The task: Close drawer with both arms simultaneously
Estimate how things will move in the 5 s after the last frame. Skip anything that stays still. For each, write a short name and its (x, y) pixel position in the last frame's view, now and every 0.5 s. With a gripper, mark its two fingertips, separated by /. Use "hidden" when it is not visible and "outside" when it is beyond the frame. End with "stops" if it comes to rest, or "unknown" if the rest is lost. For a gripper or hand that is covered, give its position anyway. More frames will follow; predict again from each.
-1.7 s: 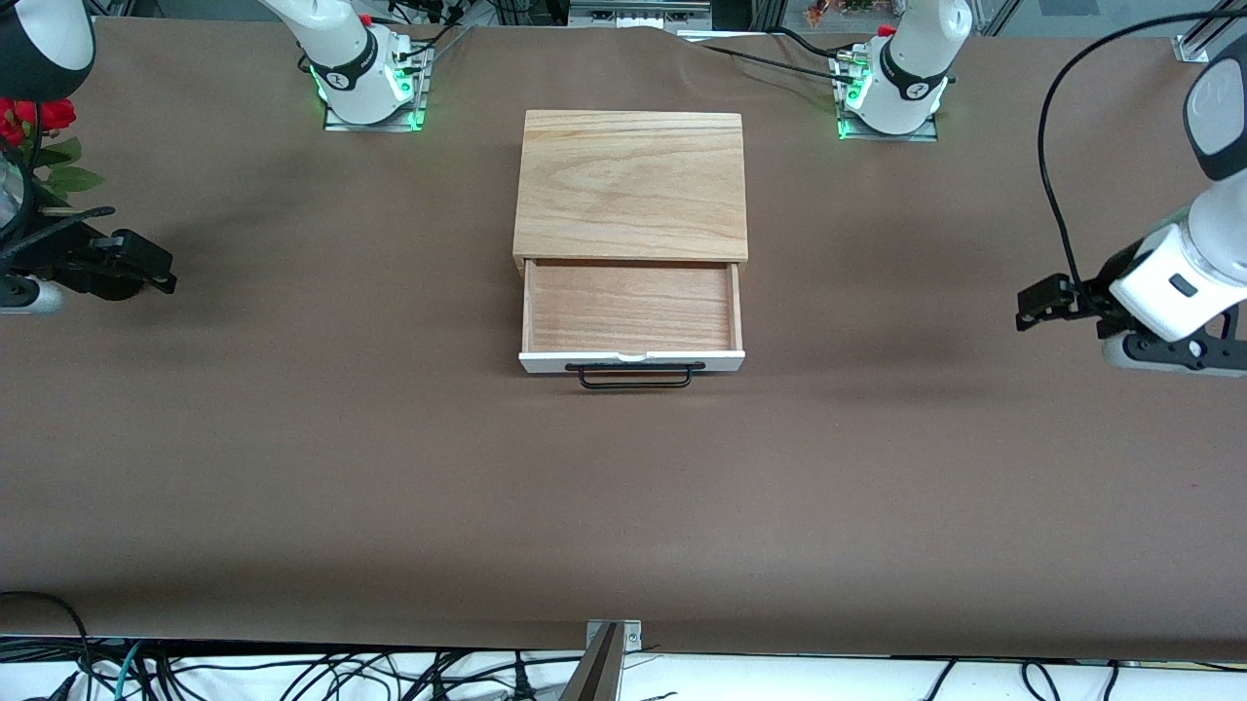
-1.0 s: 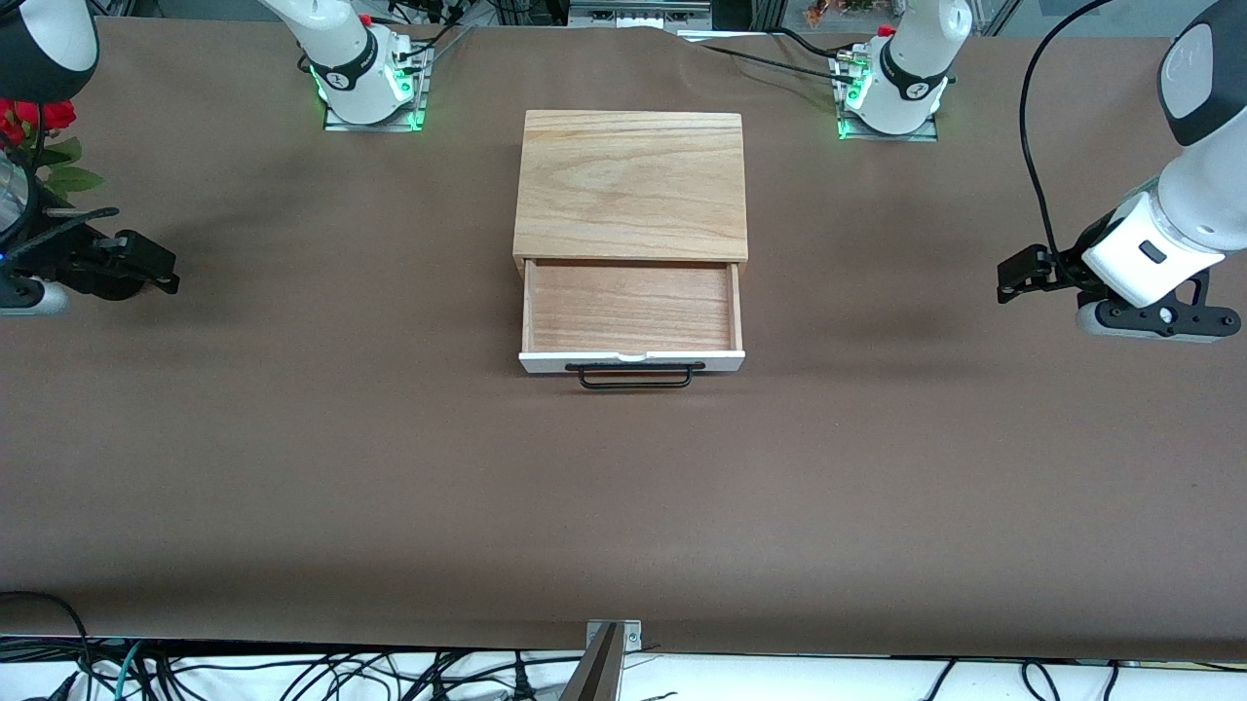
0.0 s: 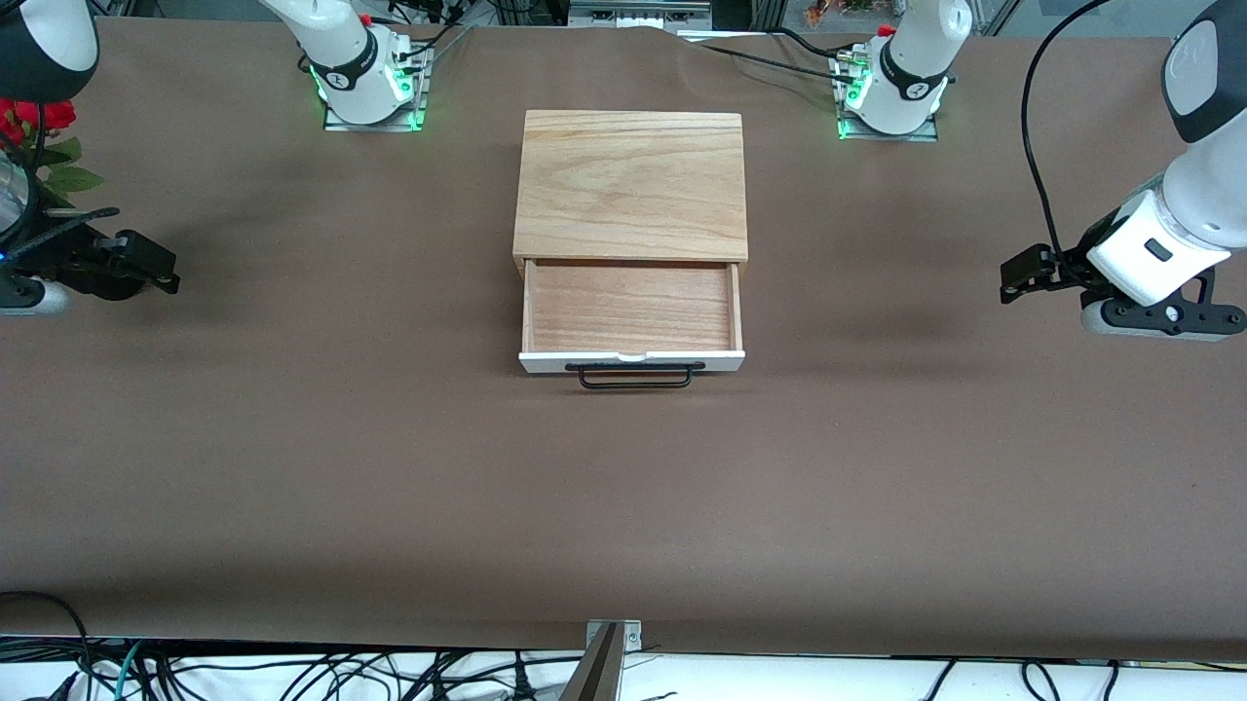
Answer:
robot's left gripper: (1004, 296)/(1078, 302) (1004, 297)/(1079, 302) (992, 295)/(1067, 301) (995, 295)/(1071, 302) (908, 306)/(976, 320) (800, 372)/(862, 382) (723, 395)/(777, 400) (688, 378)/(740, 385) (686, 377)/(739, 384) (680, 372)/(733, 380) (681, 364)/(734, 370)
robot's right gripper: (95, 287)/(174, 288) (95, 287)/(174, 288) (97, 287)/(174, 288) (195, 325)/(266, 318) (292, 356)/(355, 345) (374, 389)/(433, 375) (439, 408)/(494, 392) (494, 413)/(548, 395) (510, 402)/(563, 384) (515, 390)/(567, 370) (523, 382)/(574, 362)

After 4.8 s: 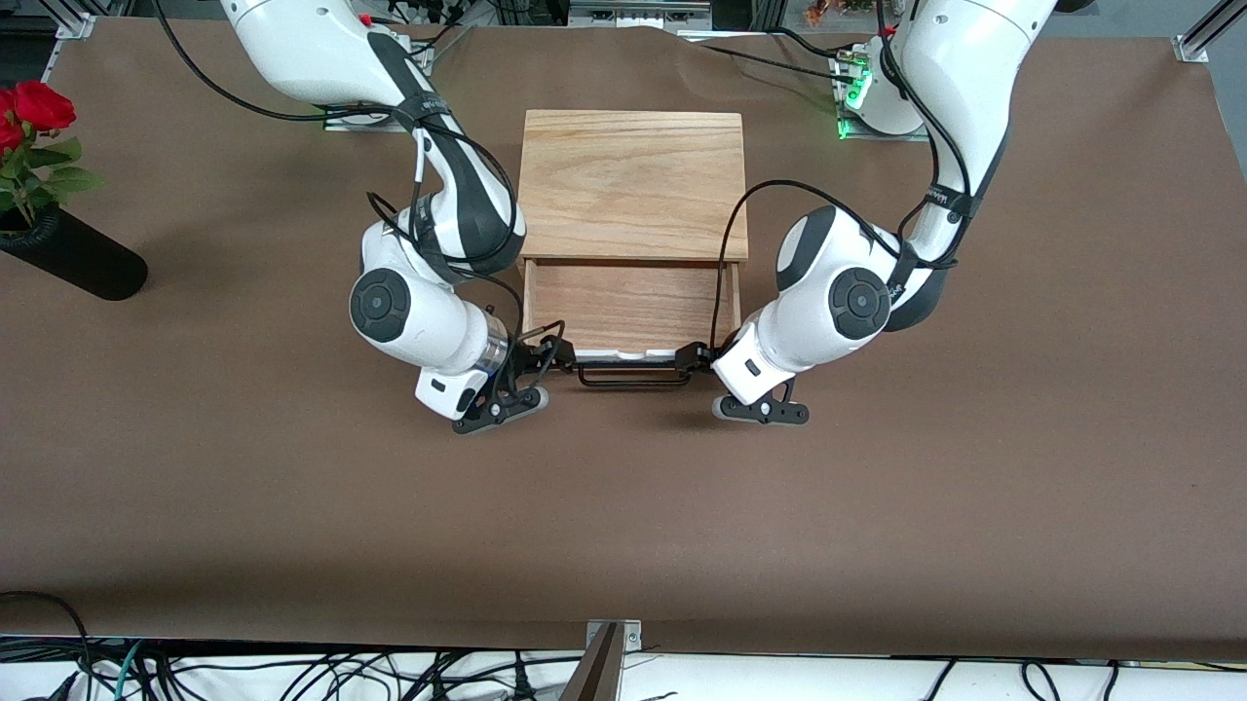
white-fronted wooden drawer: (631, 317) (631, 291) (631, 265) (631, 239) stops
robot's left gripper: (681, 370)/(733, 377) (682, 357)/(735, 364) (674, 332)/(727, 341) (675, 284)/(727, 295) (676, 277)/(729, 288) (677, 276)/(729, 288) (676, 277)/(728, 289) (681, 293)/(736, 304) (734, 320)/(792, 329) (812, 341)/(880, 349) (922, 341)/(997, 343)
robot's right gripper: (517, 387)/(568, 367) (528, 377)/(578, 357) (529, 355)/(578, 334) (527, 346)/(575, 326) (517, 305)/(564, 284) (513, 295)/(560, 274) (513, 295)/(560, 274) (519, 302)/(567, 280) (518, 337)/(568, 315) (445, 385)/(501, 367) (367, 413)/(430, 399)

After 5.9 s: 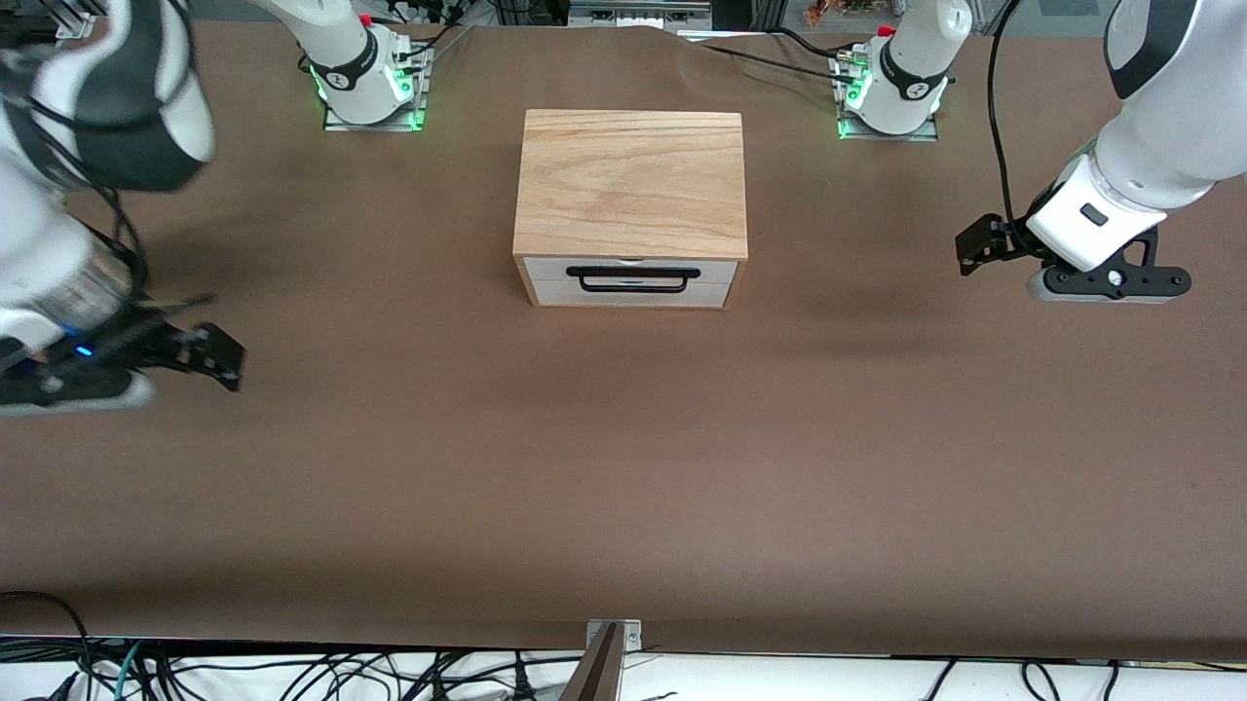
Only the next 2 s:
robot's right gripper: (150, 389)/(233, 385) (103, 327)/(188, 323) (127, 297)/(206, 293) (154, 221)/(227, 217) (160, 204)/(231, 201)

